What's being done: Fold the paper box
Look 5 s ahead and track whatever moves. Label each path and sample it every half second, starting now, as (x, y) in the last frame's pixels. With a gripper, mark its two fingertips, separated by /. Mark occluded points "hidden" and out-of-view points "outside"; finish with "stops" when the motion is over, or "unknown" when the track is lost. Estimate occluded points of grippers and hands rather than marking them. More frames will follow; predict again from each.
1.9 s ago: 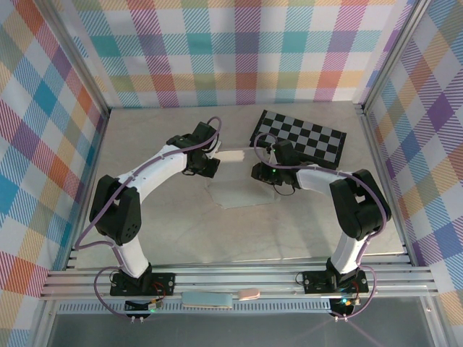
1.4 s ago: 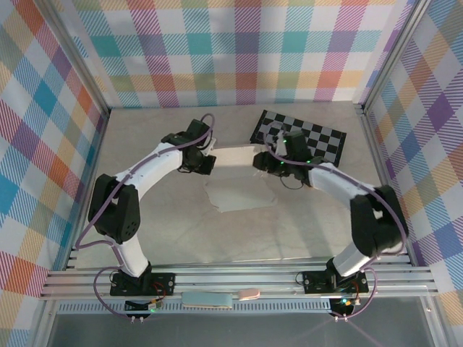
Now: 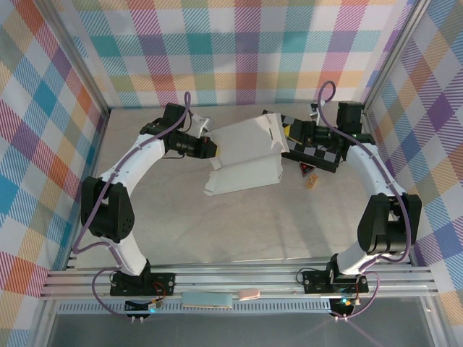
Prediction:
robot's right gripper: (284, 132)/(286, 134) (277, 133)/(279, 135) (269, 135)/(274, 136) (266, 135)/(272, 135) (264, 135)/(270, 136) (263, 136)/(269, 135) (262, 138)/(266, 137) (263, 137)/(266, 136) (264, 140)/(265, 140) (263, 141)/(266, 140) (261, 143)/(266, 142)

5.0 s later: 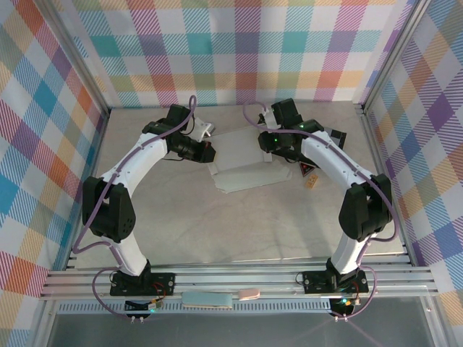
white paper box: (245, 158) (248, 158) (249, 159) (249, 159) (250, 160) (250, 159) (251, 158) (250, 160) (246, 172) (242, 185) (242, 185)
robot's left gripper: (215, 158)/(216, 158) (217, 159)/(218, 159) (219, 157)/(219, 157) (220, 156)/(220, 156) (219, 155)/(220, 156) (220, 155)/(220, 155) (220, 153)/(221, 153) (221, 152)/(222, 152) (219, 163)/(219, 163) (215, 179)/(219, 179) (216, 179)/(218, 180)
robot's right gripper: (262, 143)/(266, 142) (267, 143)/(267, 143) (273, 140)/(273, 140) (274, 140)/(274, 140) (270, 144)/(274, 143) (272, 150)/(277, 149) (273, 136)/(276, 136) (276, 140)/(276, 140) (272, 155)/(273, 155) (270, 175)/(270, 175) (269, 177)/(270, 177)

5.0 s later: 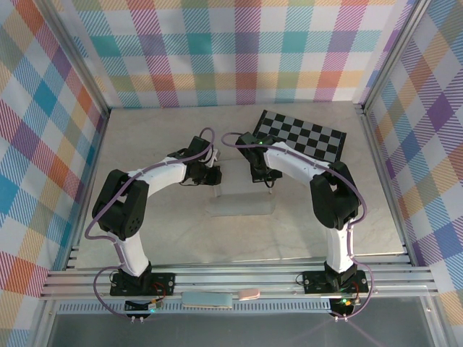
robot's left gripper: (216, 179)/(219, 180) (217, 179)/(217, 179) (213, 178)/(214, 178) (211, 180)/(213, 180) (208, 180)/(208, 180) (202, 179)/(212, 180) (203, 177)/(213, 176) (209, 180)/(214, 179) (211, 180)/(212, 180) (205, 182)/(216, 182) (210, 188)/(216, 188)

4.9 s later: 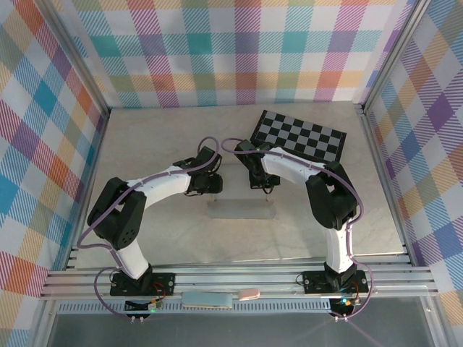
white paper box: (241, 189) (239, 189) (241, 189) (244, 189) (246, 188) (248, 186) (250, 186) (249, 186) (247, 181) stops
robot's left gripper: (209, 186)/(217, 186) (212, 187)/(212, 187) (213, 187)/(213, 187) (206, 182)/(218, 182) (195, 172)/(207, 169) (193, 167)/(204, 164) (191, 164)/(202, 161) (195, 166)/(207, 163) (199, 168)/(211, 165) (194, 160)/(205, 157) (168, 168)/(177, 163)
robot's right gripper: (268, 184)/(268, 184) (267, 184)/(268, 184) (269, 184)/(270, 184) (272, 187)/(272, 187) (273, 188)/(273, 188) (276, 196)/(276, 196) (270, 209)/(271, 209) (263, 214)/(266, 218) (261, 198)/(269, 210) (258, 167)/(271, 179) (216, 159)/(228, 157)

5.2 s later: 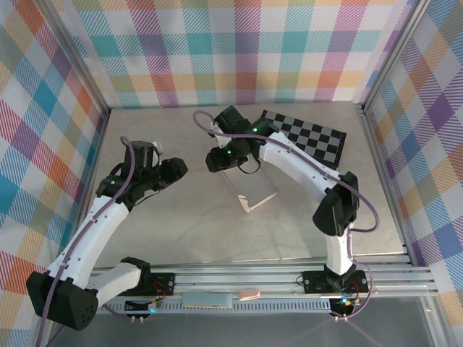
white paper box: (247, 181) (243, 178) (239, 174) (235, 171) (239, 173) (240, 173) (240, 173) (240, 173) (242, 168) (244, 159) (242, 171)
robot's left gripper: (177, 173)/(185, 167) (182, 172)/(189, 167) (181, 172)/(189, 168) (181, 172)/(188, 168) (182, 174)/(190, 170) (185, 176)/(194, 172) (200, 169)/(210, 169) (204, 164)/(214, 164) (208, 158)/(216, 158) (213, 158)/(214, 158) (214, 159)/(214, 159)
robot's right gripper: (212, 166)/(222, 163) (217, 164)/(220, 163) (231, 143)/(231, 143) (252, 138)/(252, 138) (258, 143)/(258, 145) (260, 132)/(264, 145) (274, 144)/(290, 149) (270, 161)/(283, 160) (267, 160)/(276, 158) (269, 160)/(271, 159) (274, 153)/(280, 152)

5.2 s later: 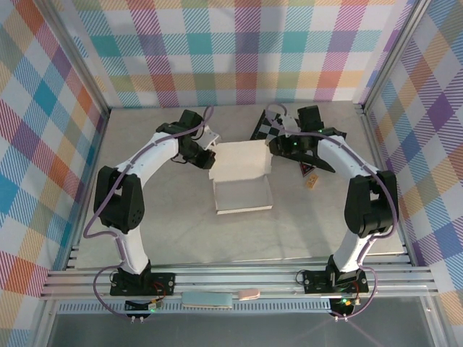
white paper box: (241, 176) (234, 177) (231, 179) (230, 178) (229, 175) (229, 168) (228, 162) (226, 161) (227, 165) (229, 166) (231, 172)
robot's left gripper: (211, 165)/(211, 165) (202, 165)/(203, 165) (203, 164)/(203, 165) (203, 164)/(203, 164) (202, 161)/(202, 161) (204, 152)/(204, 152) (203, 155)/(204, 155) (203, 152)/(203, 152) (201, 161)/(201, 161) (205, 163)/(205, 163) (208, 165)/(208, 165)
robot's right gripper: (270, 148)/(277, 146) (265, 163)/(272, 158) (256, 161)/(261, 157) (258, 166)/(261, 163) (255, 162)/(255, 162) (254, 150)/(254, 150) (253, 154)/(253, 154) (251, 148)/(251, 148) (249, 155)/(249, 155) (251, 157)/(254, 157) (247, 162)/(259, 162)

